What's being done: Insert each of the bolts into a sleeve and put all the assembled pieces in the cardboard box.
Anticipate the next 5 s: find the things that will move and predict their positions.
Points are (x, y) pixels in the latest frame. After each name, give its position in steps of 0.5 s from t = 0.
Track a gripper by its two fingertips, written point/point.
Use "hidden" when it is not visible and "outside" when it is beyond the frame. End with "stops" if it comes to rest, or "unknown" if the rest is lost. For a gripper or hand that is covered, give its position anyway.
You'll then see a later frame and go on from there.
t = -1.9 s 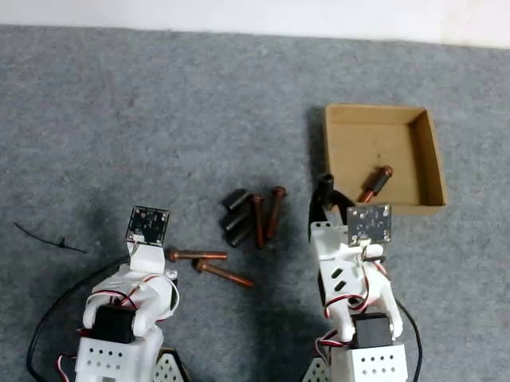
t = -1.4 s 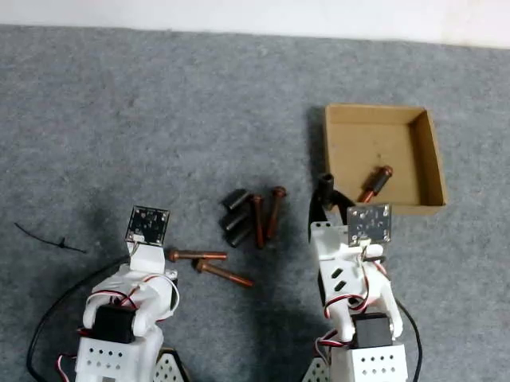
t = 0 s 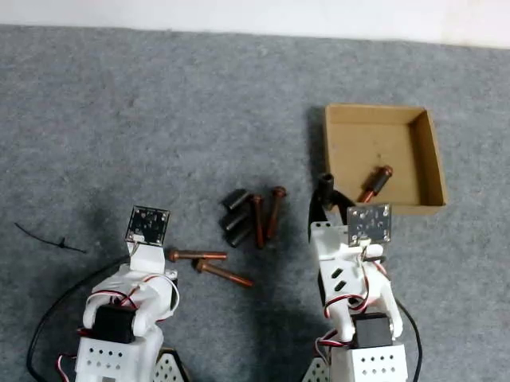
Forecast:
left gripper: (147, 272)/(154, 274) (122, 250)/(128, 251) (96, 228)/(103, 228) (99, 220)/(105, 220) (120, 222)/(127, 223) (143, 230)/(149, 233) (160, 241)/(165, 251) (170, 244)/(172, 263) (172, 244)/(172, 268) (160, 246)/(160, 271) (176, 245)/(174, 269)

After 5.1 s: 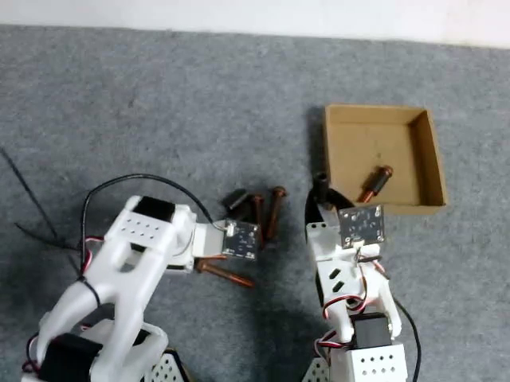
copper bolt: (196, 255) (196, 255) (198, 259) (178, 249) (164, 237) (158, 218) (157, 213) stops
copper bolt: (223, 273) (223, 273) (220, 283) stops
left gripper: (181, 245)/(178, 269) (186, 247)/(183, 270) (187, 253)/(186, 266) (166, 242)/(165, 257) (152, 233)/(152, 245) (144, 214)/(146, 227) (135, 199)/(162, 209) (140, 204)/(177, 198) (130, 206)/(164, 196) (134, 213)/(161, 198) (138, 219)/(158, 201)

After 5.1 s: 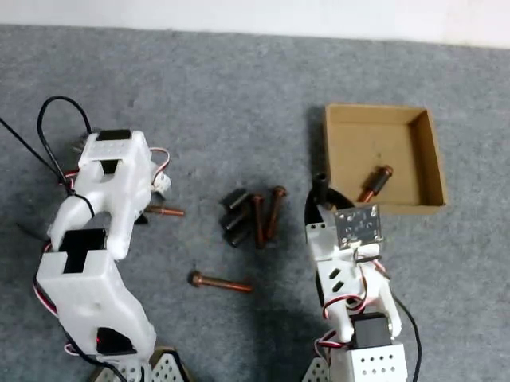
copper bolt: (156, 210) (156, 209) (155, 206) (131, 201) (108, 197) (174, 187) (227, 180) (231, 187) (234, 193) (232, 193) (225, 189)
black sleeve: (320, 189) (320, 189) (320, 189) (314, 192) (308, 195) (286, 205) (268, 213) (263, 218) (257, 223) (254, 221) (251, 216)
left gripper: (139, 220)/(157, 201) (140, 219)/(155, 201) (147, 208)/(156, 201) (126, 204)/(136, 195) (106, 199)/(116, 189) (170, 187)/(182, 179) (222, 179)/(235, 172) (225, 185)/(238, 178) (228, 191)/(240, 184) (226, 191)/(237, 184) (220, 186)/(231, 180)
right gripper: (312, 192)/(328, 190) (312, 192)/(328, 190) (312, 192)/(328, 190) (306, 196)/(322, 193) (300, 200)/(316, 197) (279, 210)/(294, 205) (261, 219)/(276, 212) (255, 222)/(270, 215) (249, 226)/(265, 218) (246, 225)/(261, 217) (245, 221)/(260, 213)

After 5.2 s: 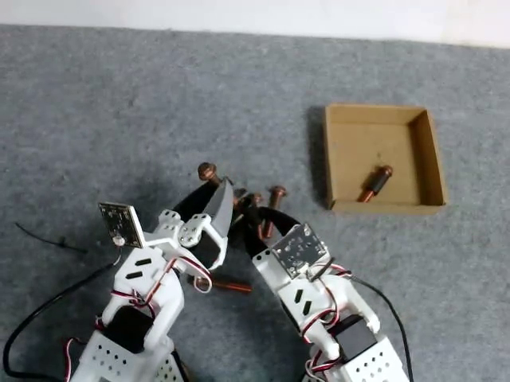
copper bolt: (222, 188) (222, 185) (223, 182) (222, 181) (223, 186) (233, 198) (245, 209) (256, 209) (271, 203) (294, 192) (338, 169)
black sleeve: (250, 213) (246, 217) (244, 218) (246, 213) (246, 213) (246, 213) (249, 211) (256, 208) (270, 202) (294, 191) (338, 167)
left gripper: (218, 185)/(228, 178) (216, 182)/(228, 175) (217, 180)/(229, 172) (214, 180)/(227, 172) (217, 185)/(229, 178) (226, 195)/(238, 188) (233, 199)/(267, 207) (205, 187)/(251, 187) (181, 181)/(210, 174) (175, 183)/(181, 182) (175, 183)/(181, 182)
right gripper: (245, 219)/(259, 211) (240, 222)/(254, 213) (237, 222)/(251, 213) (240, 217)/(253, 208) (240, 217)/(253, 208) (240, 218)/(254, 209) (242, 216)/(256, 207) (249, 211)/(263, 203) (263, 204)/(278, 198) (285, 192)/(302, 189) (330, 167)/(346, 168)

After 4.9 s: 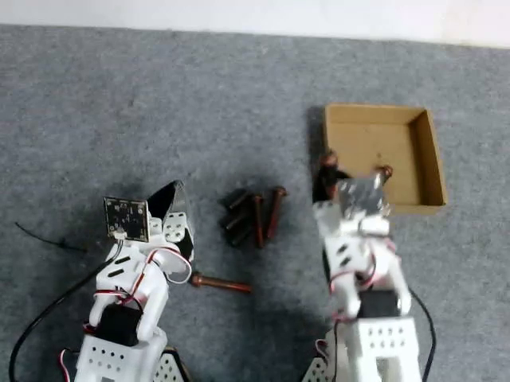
copper bolt: (331, 175) (369, 146) hidden hidden (370, 170) stops
black sleeve: (331, 173) (369, 144) hidden hidden (372, 165) stops
right gripper: (322, 173)/(339, 173) (361, 146)/(377, 147) (347, 158)/(375, 159) (327, 181)/(350, 177) (319, 214)/(329, 213) (326, 235)/(334, 235) (333, 257)/(340, 257) (335, 266)/(342, 266) stops

